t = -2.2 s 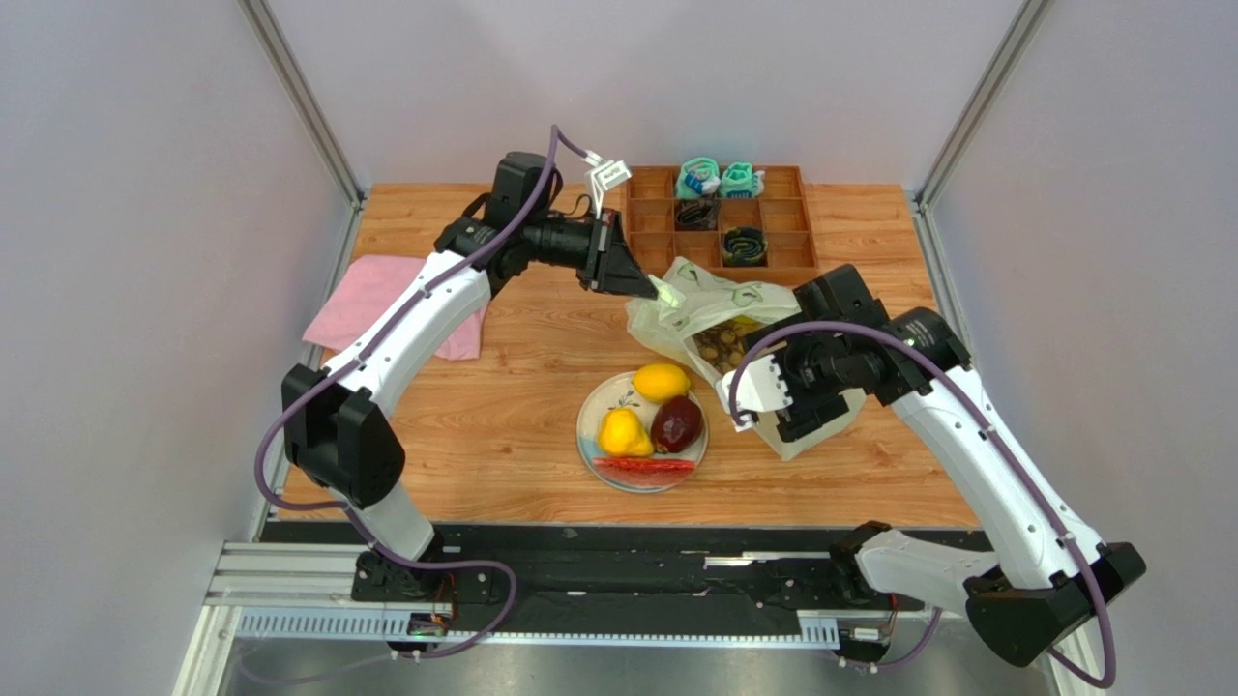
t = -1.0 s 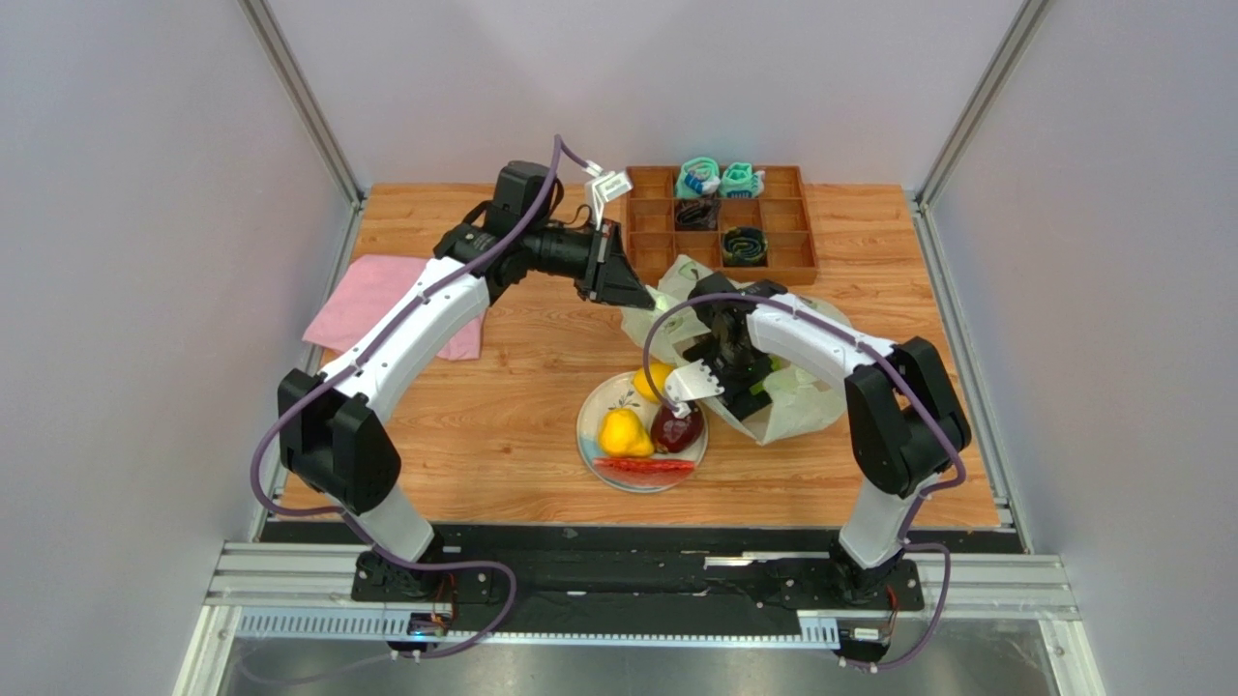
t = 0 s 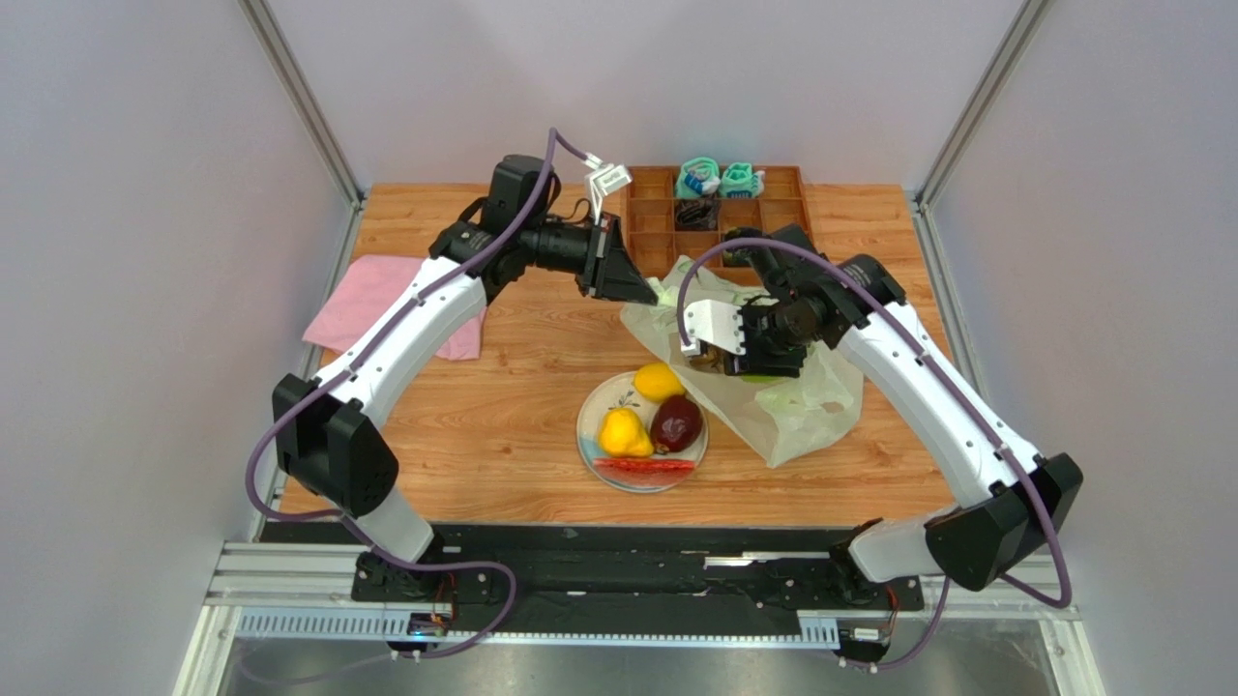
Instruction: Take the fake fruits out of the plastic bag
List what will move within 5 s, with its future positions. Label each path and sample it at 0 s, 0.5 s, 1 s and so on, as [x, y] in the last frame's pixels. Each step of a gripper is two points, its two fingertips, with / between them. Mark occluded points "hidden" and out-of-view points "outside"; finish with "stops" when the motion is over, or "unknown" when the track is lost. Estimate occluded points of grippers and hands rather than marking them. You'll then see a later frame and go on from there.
pale green plastic bag: [750, 360] [741, 360] [752, 358] [737, 360] [735, 360] [713, 382] [715, 377] [716, 379] [704, 321] [704, 342] [687, 355]
green ridged fake fruit: [766, 363] [671, 404] hidden hidden [615, 408] [604, 402] stops
brown longan bunch: [712, 356] hidden [725, 335] [716, 344] [714, 346] hidden hidden hidden [700, 325] [656, 338] [650, 344]
robot's left gripper: [657, 298]/[657, 298] [614, 238]/[626, 247] [522, 241]/[542, 260] [492, 260]/[513, 275] [500, 255]/[518, 267] [513, 264]/[528, 269] [531, 352]/[559, 367] [546, 347]/[576, 356] [591, 298]/[591, 298] [603, 315]/[603, 315] [598, 324]/[598, 324]
robot's right gripper: [764, 368]/[760, 343] [671, 401]/[661, 372] [598, 421]/[583, 402] [596, 411]/[579, 394] [614, 429]/[582, 390] [647, 392]/[637, 322] [688, 407]/[696, 367] [697, 383]/[709, 352] [772, 312]/[790, 290] [719, 350]/[727, 322] [684, 349]/[688, 320]

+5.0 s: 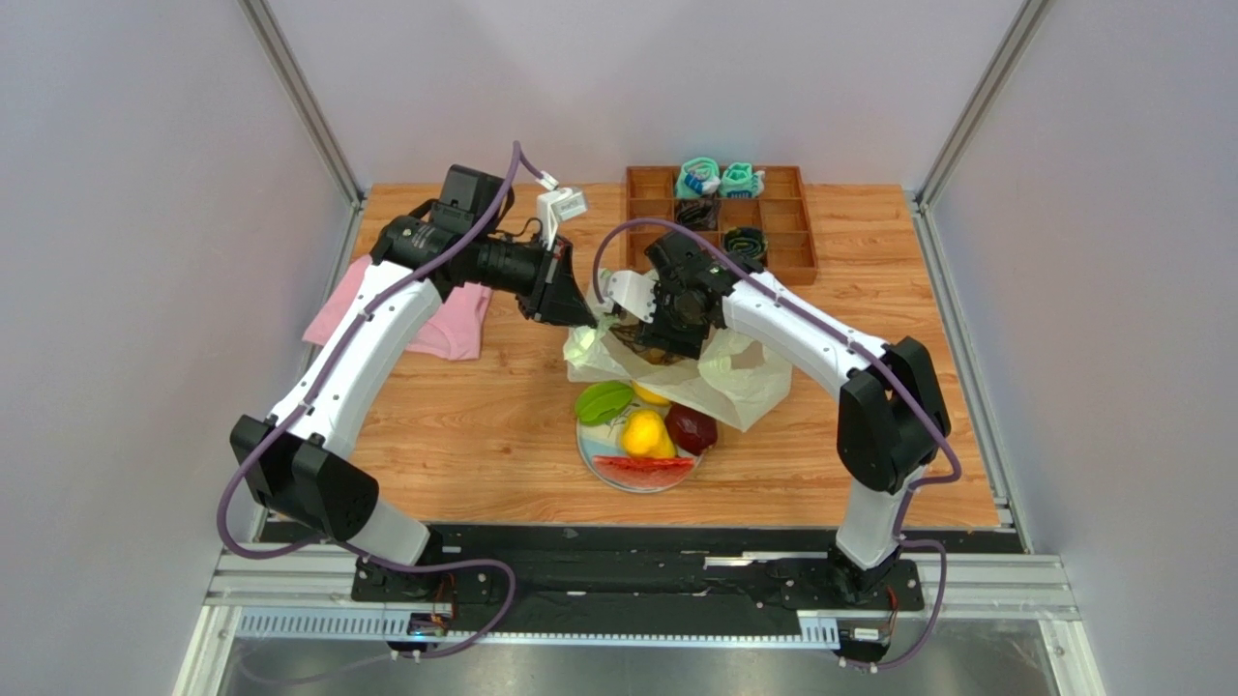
pale green plastic bag: [687, 356] [664, 333] [665, 333] [703, 331] [700, 329] [700, 325] [697, 334] [700, 337] [704, 339] [705, 320] [734, 343]
brown longan bunch: [650, 344] [646, 342] [648, 342] [680, 316] [713, 337] [688, 384] [652, 425] stops
yellow fake starfruit: hidden hidden hidden [675, 304] [683, 302] [687, 300] [683, 303] [690, 305] [687, 300] [688, 301] [715, 321]
robot's left gripper: [598, 325]/[598, 325] [601, 326]/[601, 326] [600, 320]/[600, 320] [618, 274]/[618, 274] [625, 240]/[625, 240] [625, 240]/[625, 240] [620, 256]/[620, 256] [615, 260]/[615, 260] [621, 257]/[621, 257] [628, 246]/[628, 246] [672, 267]/[672, 267]
robot's right gripper: [683, 348]/[688, 317] [665, 326]/[672, 293] [678, 335]/[679, 331] [700, 304]/[701, 304] [742, 335]/[742, 334] [739, 366]/[739, 366] [687, 416]/[687, 415] [684, 432]/[683, 402] [700, 341]/[724, 299] [728, 313]/[734, 307] [801, 375]/[806, 371]

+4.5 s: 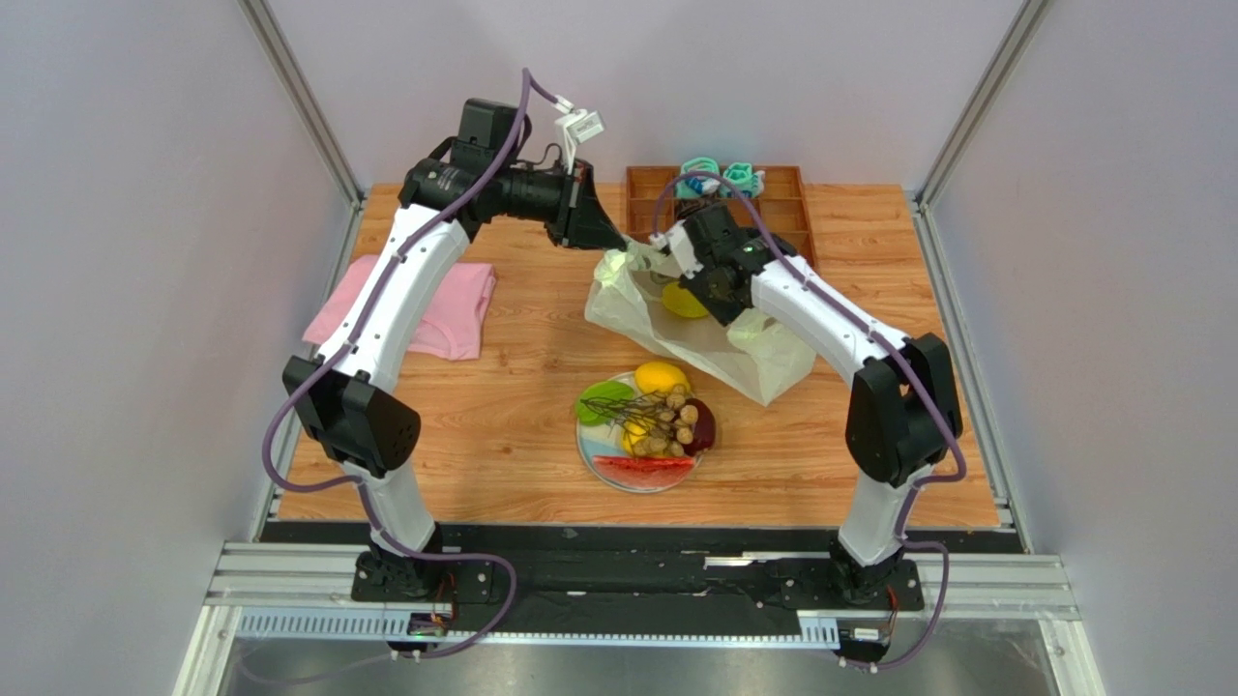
pale green plastic bag: [704, 319] [733, 342] [733, 352] [697, 328] [687, 321] [692, 321] [732, 342] stops
yellow fake starfruit: [687, 300] [714, 320] [723, 327] [709, 325] [706, 320] [721, 314] [760, 334] [778, 347] [668, 389] [572, 441] [542, 457]
robot's left gripper: [628, 246]/[628, 246] [672, 268]/[672, 268] [658, 292]/[658, 292] [658, 295]/[658, 295] [663, 298]/[663, 298] [663, 298]/[663, 298] [665, 288]/[665, 288] [651, 256]/[672, 270] [527, 233]/[564, 259] [441, 272]/[489, 300] [441, 279]/[485, 297]
robot's right gripper: [728, 313]/[734, 307] [801, 375]/[806, 371] [735, 329]/[740, 324] [713, 337]/[735, 309] [693, 343]/[710, 303] [706, 326]/[712, 311] [720, 313]/[728, 295] [732, 304]/[740, 281] [595, 416]/[586, 396] [517, 464]/[510, 445] [493, 475]/[488, 458]

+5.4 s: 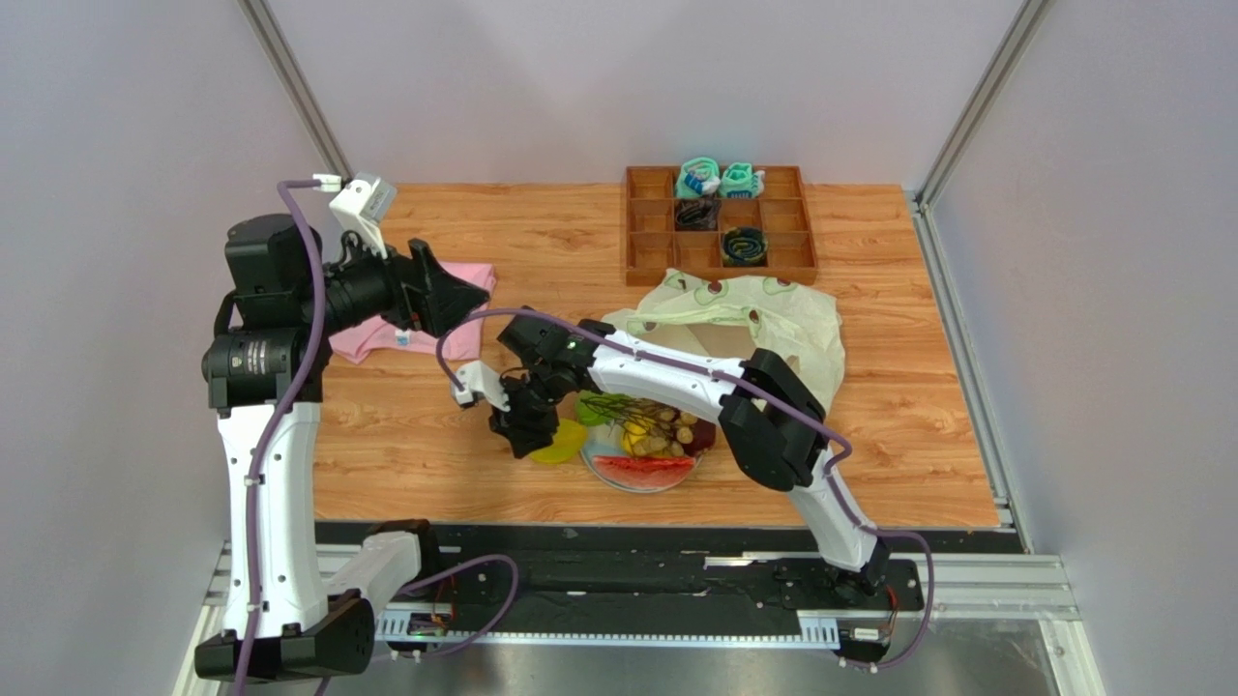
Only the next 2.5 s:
yellow fake starfruit: [557, 443] [578, 447] [598, 438] stops
robot's left gripper: [446, 276]/[488, 292] [453, 277]/[492, 294] [457, 282]/[495, 299] [459, 282]/[496, 299] [455, 255]/[493, 272] [436, 249]/[483, 270]
robot's right gripper: [518, 452]/[514, 436] [539, 459]/[537, 444] [555, 453]/[555, 453] [548, 468]/[547, 432] [500, 474]/[494, 417] [640, 426]/[654, 359]

